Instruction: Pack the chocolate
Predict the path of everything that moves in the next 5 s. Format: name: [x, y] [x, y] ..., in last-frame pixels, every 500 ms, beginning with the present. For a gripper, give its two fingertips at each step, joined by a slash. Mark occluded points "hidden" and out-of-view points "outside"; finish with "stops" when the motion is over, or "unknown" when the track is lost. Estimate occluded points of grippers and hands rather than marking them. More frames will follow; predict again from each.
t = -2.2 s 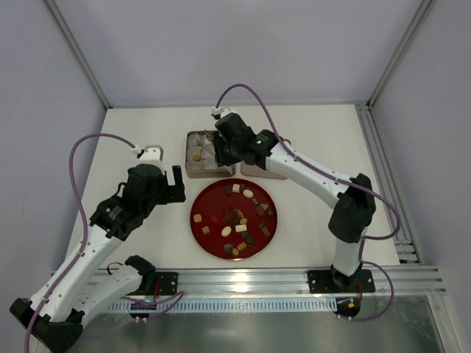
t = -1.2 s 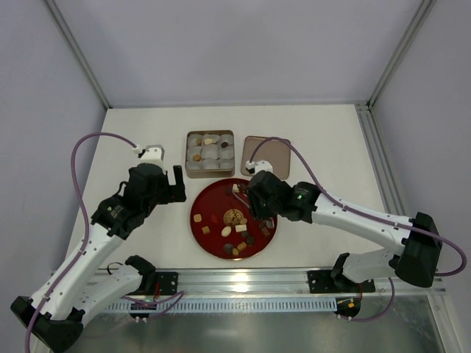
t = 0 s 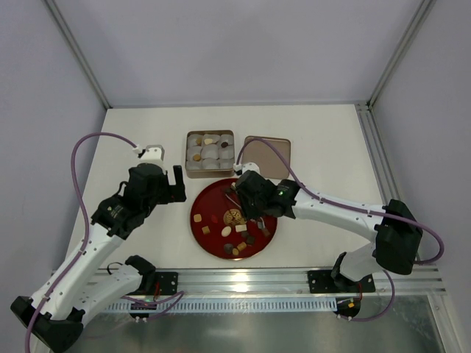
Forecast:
metal tongs: [245, 206] [244, 206] [246, 204] [248, 200] [251, 202] [252, 203] [251, 205] [251, 206] [250, 207] [254, 205] [242, 183]
dark round chocolate: [229, 191] [229, 191] [233, 190] [237, 192] [238, 192] [238, 192] [237, 192] [236, 192] [236, 192] [238, 191] [225, 167]
robot's right gripper: [244, 213]/[252, 210] [244, 213]/[251, 211] [245, 210]/[251, 207] [247, 206]/[252, 204] [250, 209]/[257, 206] [250, 209]/[258, 206] [250, 211]/[259, 208] [251, 213]/[258, 210] [251, 212]/[257, 210] [254, 212]/[260, 209] [246, 193]/[252, 191]

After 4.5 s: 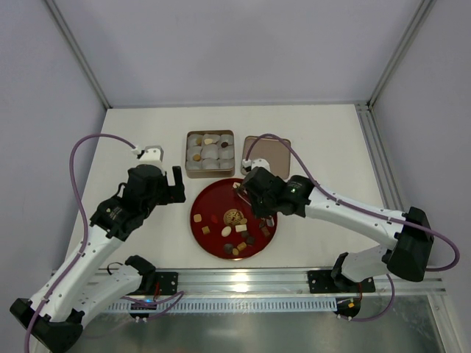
metal tongs: [254, 205] [241, 181] [225, 163] [220, 158] [222, 159] [225, 159] [244, 167] [258, 198] [263, 205] stops
dark round chocolate: [238, 190] [223, 164] [212, 153] [210, 151] [211, 151] stops
robot's right gripper: [254, 211]/[260, 209] [243, 188]/[249, 186] [224, 169]/[229, 167] [221, 164]/[227, 162] [222, 166]/[229, 164] [222, 165]/[230, 162] [247, 175]/[256, 172] [259, 205]/[268, 202] [264, 210]/[273, 207] [262, 213]/[271, 209] [262, 213]/[270, 210]

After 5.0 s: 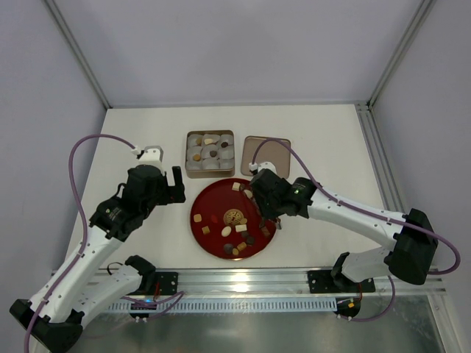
metal tongs: [263, 209] [263, 208] [262, 204] [250, 184] [240, 166] [238, 163] [237, 162] [241, 154] [286, 137] [324, 149] [331, 162]
white oval chocolate: [248, 193] [249, 196] [246, 191] [233, 170] [226, 155] stops
robot's right gripper: [262, 213]/[270, 210] [264, 213]/[271, 211] [263, 209]/[270, 207] [250, 190]/[257, 188] [239, 169]/[245, 167] [239, 168]/[245, 166] [237, 168]/[244, 166] [235, 165]/[244, 162] [291, 142]/[302, 143] [328, 155]/[339, 159] [324, 167]/[338, 173]

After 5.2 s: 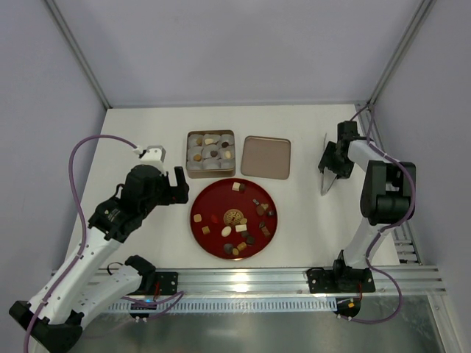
gold tin lid: [266, 157] [266, 157] [266, 157] [266, 157] [266, 157] [266, 157] [272, 155] [279, 150] [282, 147] [279, 148] [276, 152]
robot's left gripper: [160, 187]/[188, 186] [161, 186]/[189, 186] [164, 186]/[191, 186] [186, 174]/[212, 173] [209, 163]/[232, 162] [226, 160]/[247, 159] [241, 153]/[259, 152] [249, 148]/[267, 147] [251, 150]/[268, 148] [262, 150]/[271, 147] [266, 154]/[267, 153]
robot's right gripper: [322, 172]/[337, 178] [319, 175]/[339, 183] [310, 148]/[330, 154] [292, 161]/[305, 163] [289, 157]/[298, 159] [290, 159]/[291, 159] [297, 157]/[297, 157] [305, 147]/[305, 147] [309, 148]/[309, 148] [303, 152]/[303, 152] [296, 150]/[301, 153]

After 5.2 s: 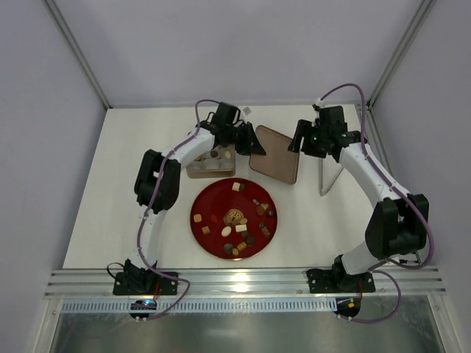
gold tin lid: [274, 154] [260, 148] [260, 158] [260, 161] [260, 163] [260, 160] [252, 147] [230, 126] [215, 122] [209, 127] [208, 134]
robot's left gripper: [264, 155]/[265, 154] [251, 152]/[252, 150] [248, 162]/[249, 161] [245, 166]/[246, 164] [245, 166]/[246, 164] [230, 157]/[241, 140] [199, 119]/[207, 101] [168, 128]/[178, 118] [168, 147]/[181, 136] [169, 157]/[183, 144] [170, 155]/[182, 141]
robot's right gripper: [289, 149]/[305, 152] [256, 179]/[274, 166] [257, 183]/[272, 167] [254, 176]/[261, 164] [256, 172]/[256, 171] [258, 166]/[259, 165] [257, 139]/[258, 138] [231, 121]/[232, 121] [218, 118]/[218, 119] [214, 124]/[214, 125] [212, 131]/[212, 132]

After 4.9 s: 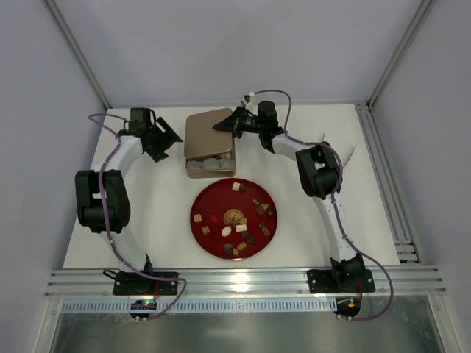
gold tin lid: [208, 133] [207, 138] [209, 144] [210, 146] [211, 147] [212, 148] [214, 148] [216, 148] [218, 148] stops
gold tin box with paper cups: [211, 154] [211, 154] [212, 154] [213, 154] [213, 154] [213, 154] [215, 154] [217, 154] [219, 154] stops
robot's left gripper: [169, 155]/[181, 141] [173, 154]/[185, 140] [175, 155]/[187, 142] [179, 158]/[192, 146] [181, 162]/[194, 150] [182, 162]/[195, 151] [184, 162]/[197, 151] [185, 162]/[199, 151] [185, 162]/[199, 151] [185, 161]/[200, 150] [188, 157]/[203, 147]
robot's right gripper: [212, 130]/[213, 130] [211, 135]/[211, 136] [214, 141]/[214, 142] [217, 143]/[217, 144] [224, 143]/[225, 146] [230, 142]/[231, 145] [234, 144]/[236, 147] [237, 143]/[241, 146] [240, 142]/[244, 146] [243, 140]/[247, 143] [243, 141]/[248, 145]

